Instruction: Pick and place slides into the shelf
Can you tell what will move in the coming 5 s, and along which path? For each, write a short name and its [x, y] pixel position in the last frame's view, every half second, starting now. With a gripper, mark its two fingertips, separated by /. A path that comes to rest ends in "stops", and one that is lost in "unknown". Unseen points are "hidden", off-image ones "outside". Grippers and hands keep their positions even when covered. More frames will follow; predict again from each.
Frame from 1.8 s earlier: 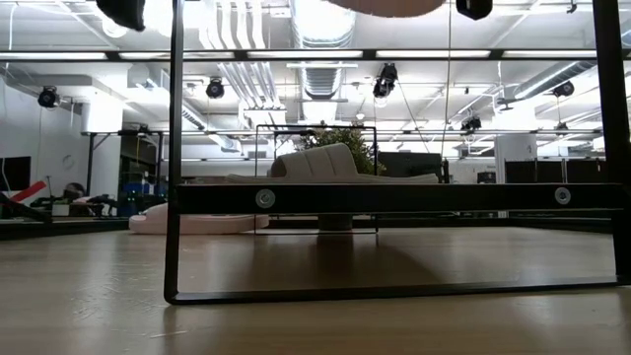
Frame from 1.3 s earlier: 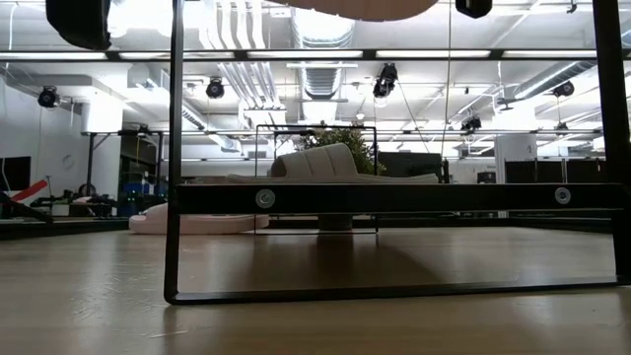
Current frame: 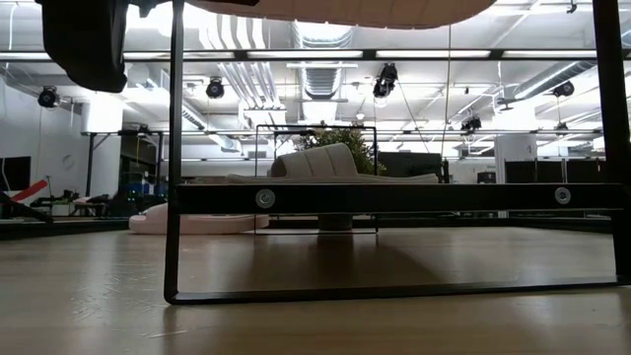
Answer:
pink slide sandal: [343, 8] [356, 15] [369, 22] [381, 28] [391, 45] [386, 84] [396, 107] [423, 112] [427, 92] [426, 84] [441, 71]
black metal shoe shelf: [385, 163] [385, 163] [385, 163] [385, 163] [386, 163] [386, 163] [396, 162] [411, 162] [418, 162] [419, 162] [426, 161]
beige slide sandal: [330, 176] [330, 176] [330, 176] [330, 176] [330, 176] [330, 176] [332, 176] [336, 176] [339, 176] [339, 176] [345, 174]
robot's left gripper: outside [264, 7]/outside [276, 51]/[276, 41] [274, 55]/[275, 44] [275, 73]/[276, 62] [275, 114]/[277, 103] [274, 114]/[277, 104] [298, 136]/[300, 124] [300, 117]/[302, 105] [300, 116]/[303, 95] [309, 102]/[312, 79]

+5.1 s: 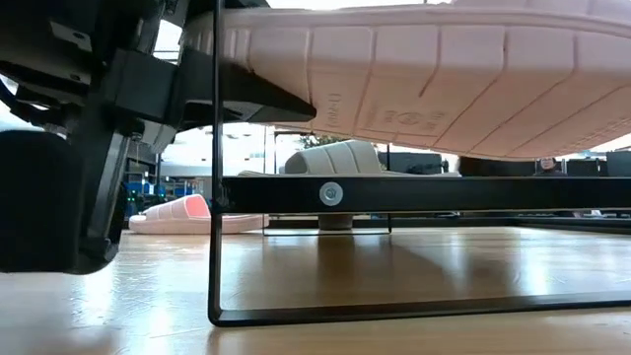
pink slide sandal: [444, 69] [446, 70] [455, 67] [465, 61] [445, 78] [427, 97] [424, 101] stops
black metal shoe shelf: [427, 161] [440, 160] [451, 159] [456, 158] stops
robot's left gripper: [310, 100]/[313, 73] [323, 105]/[338, 13] [295, 11]/outside outside [117, 146]/outside outside [82, 46]/outside outside outside outside outside
robot's right gripper: outside outside outside outside outside outside outside outside [557, 22]/[564, 63] [580, 30]/[588, 79] [592, 33]/[602, 86]

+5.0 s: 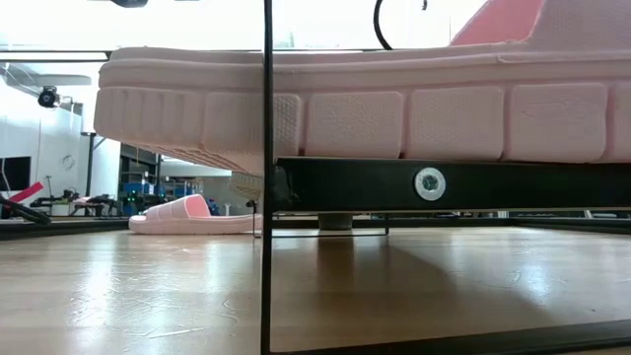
pink slide sandal: [424, 101] [424, 101] [424, 101] [421, 101] [419, 102] [415, 102] [442, 112] [463, 116] stops
robot's right gripper: [592, 33]/[602, 86] [589, 45]/[599, 97] [556, 59]/[567, 106] [544, 72]/[557, 122] [555, 86]/[556, 88] [537, 90]/[538, 91] [545, 107]/[545, 107] [577, 95]/[577, 95] [583, 83]/[584, 89] [594, 50]/[597, 77] [595, 51]/[604, 104]

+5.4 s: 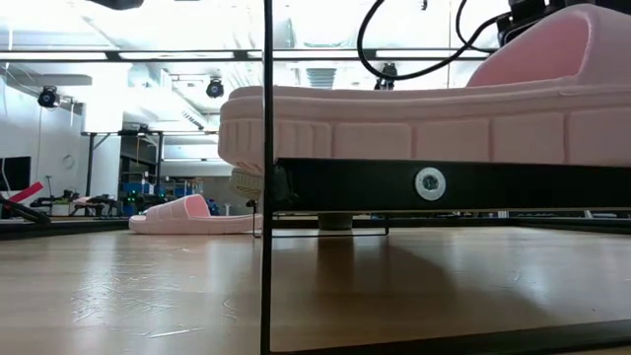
robot's left gripper: outside [205, 9]/outside [178, 53]/[209, 16] [145, 83]/[177, 69] [133, 109]/[168, 91] [154, 120]/[179, 90] [151, 120]/[174, 89] [131, 152]/[153, 124] [124, 155]/[146, 129] [131, 170]/[154, 145] [135, 184]/[159, 160]
robot's right gripper: [616, 63]/[625, 117] outside [511, 38]/[521, 77] [489, 13]/[498, 51] outside/[481, 25] outside outside outside outside outside outside

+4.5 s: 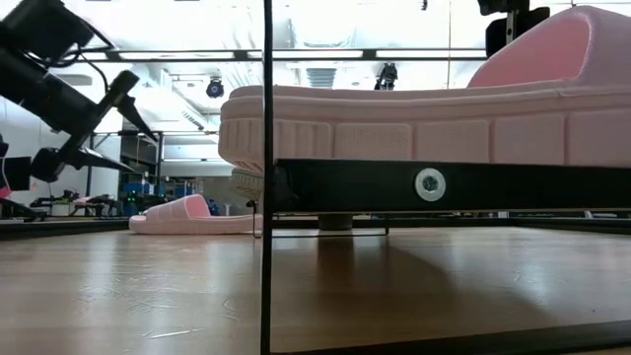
pink slide sandal: [198, 217] [198, 217] [198, 217] [198, 217] [206, 217] [218, 217] [229, 213] [227, 195] [226, 159] [233, 104] [222, 53]
robot's left gripper: [131, 170]/[154, 145] [135, 184]/[159, 160] [144, 195]/[170, 175] [145, 199]/[173, 183] [161, 202]/[187, 185] [186, 209]/[209, 189] [205, 191]/[209, 187] [208, 166]/[208, 166] [204, 128]/[204, 128] [203, 83]/[203, 83] [194, 42]/[194, 42]
robot's right gripper: outside outside outside outside outside outside outside outside outside outside/[438, 0] outside

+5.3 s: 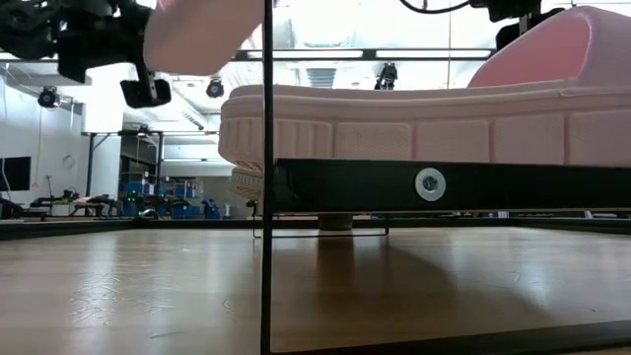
pink slide sandal: [205, 26] [212, 6] [263, 3] hidden hidden hidden hidden hidden hidden hidden hidden
robot's left gripper: [185, 17]/[185, 17] outside outside outside outside outside outside outside outside outside outside
robot's right gripper: outside outside outside/[432, 3] outside/[427, 5] outside/[398, 1] outside outside outside outside outside outside/[384, 4]

